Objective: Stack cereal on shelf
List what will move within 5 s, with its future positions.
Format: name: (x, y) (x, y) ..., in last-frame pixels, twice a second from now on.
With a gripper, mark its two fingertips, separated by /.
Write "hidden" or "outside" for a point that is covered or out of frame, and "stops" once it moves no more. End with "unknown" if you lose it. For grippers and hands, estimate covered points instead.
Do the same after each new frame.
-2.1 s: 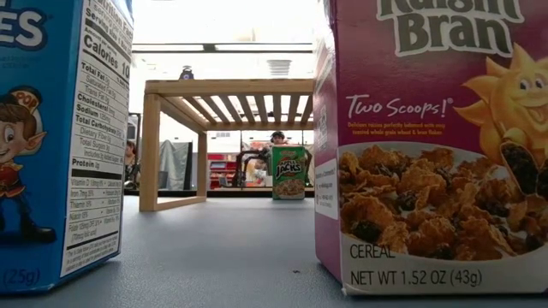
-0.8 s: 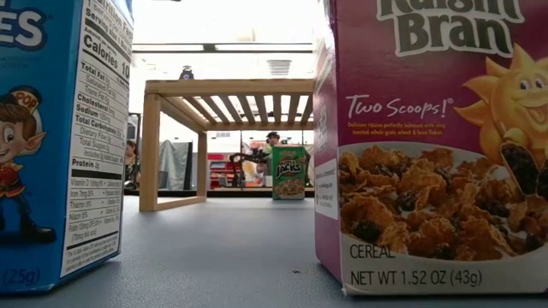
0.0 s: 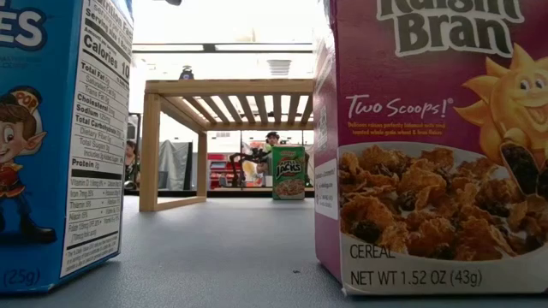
robot's right gripper: (409, 84)/(408, 93) (407, 84)/(410, 92) (399, 87)/(402, 95) (398, 83)/(400, 93) (417, 68)/(418, 78) outside outside outside outside outside outside

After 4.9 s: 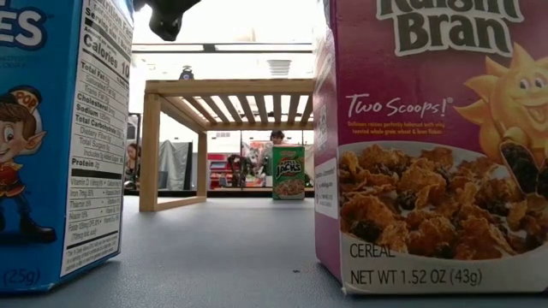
purple Raisin Bran cereal box: (444, 137) (444, 137) (444, 137) (444, 137) (443, 136) (443, 126) (438, 96) (418, 49) (399, 3) (399, 16) (399, 28)
robot's left gripper: outside outside outside outside (211, 1)/outside (211, 1)/outside (211, 1)/outside (211, 3)/outside (211, 3)/outside (216, 11)/outside (222, 11)/outside
robot's right gripper: outside outside/(363, 43) outside/(379, 96) (476, 28)/(386, 103) (460, 32)/(381, 102) (443, 38)/(387, 90) outside/(395, 3) outside outside outside outside/(404, 7)

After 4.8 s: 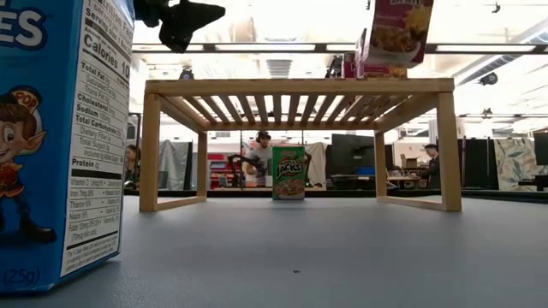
purple Raisin Bran cereal box: (399, 25) (398, 33) (397, 40) (397, 40) (397, 39) (396, 36) (394, 37) (391, 40) (395, 34) (396, 36) (396, 39)
robot's right gripper: outside (409, 5)/(401, 15) (405, 15)/(397, 24) (406, 15)/(398, 24) (403, 13)/(396, 23) (396, 8)/(390, 19) (394, 10)/(388, 20) (393, 13)/(387, 23) (398, 4)/(391, 16) (398, 11)/(391, 23) (400, 12)/(393, 23)

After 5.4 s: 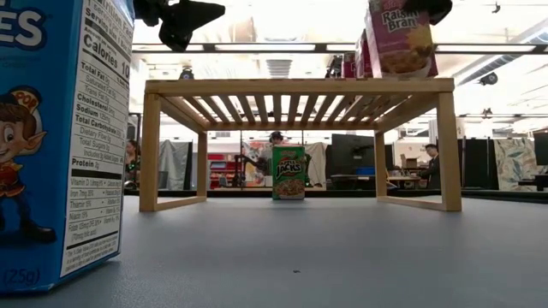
robot's left gripper: (222, 11)/outside (222, 11)/outside (222, 11)/outside (222, 13)/outside (222, 15)/outside (210, 13)/outside (144, 19)/outside (28, 12)/outside outside outside outside
robot's right gripper: (399, 13)/(392, 25) (395, 20)/(389, 31) (398, 15)/(388, 33) outside/(395, 4) outside outside outside outside outside outside outside

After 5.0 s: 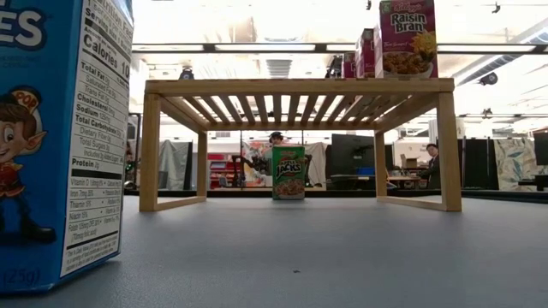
blue Rice Krispies cereal box: hidden hidden hidden hidden hidden (273, 72) (277, 82) (278, 83) (280, 84) (284, 85) (285, 86)
robot's left gripper: outside outside outside outside (260, 26)/(259, 20) (256, 65)/(254, 60) (260, 74)/(260, 70) (260, 75)/(260, 70) (262, 75)/(262, 69) (263, 73)/(263, 66) (247, 60)/(248, 53)

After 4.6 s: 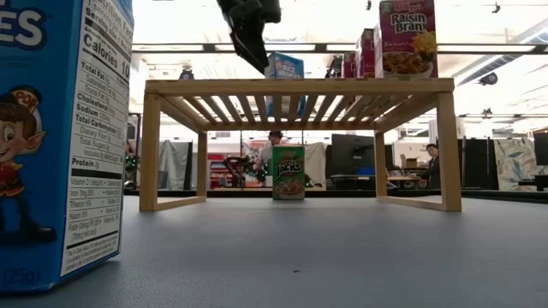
blue Rice Krispies cereal box: (285, 86) (285, 86) (285, 86) (285, 86) (285, 86) (286, 85) (286, 81) (284, 77) (282, 76) (281, 74) (283, 83)
robot's left gripper: (263, 72)/(263, 65) (240, 51)/(241, 43) (240, 45)/(245, 37) (246, 74)/(255, 62) (268, 98)/(285, 89) (272, 101)/(283, 96) (279, 95)/(282, 91) (270, 91)/(270, 87) (269, 90)/(269, 85) (272, 91)/(271, 86) (275, 100)/(274, 96)

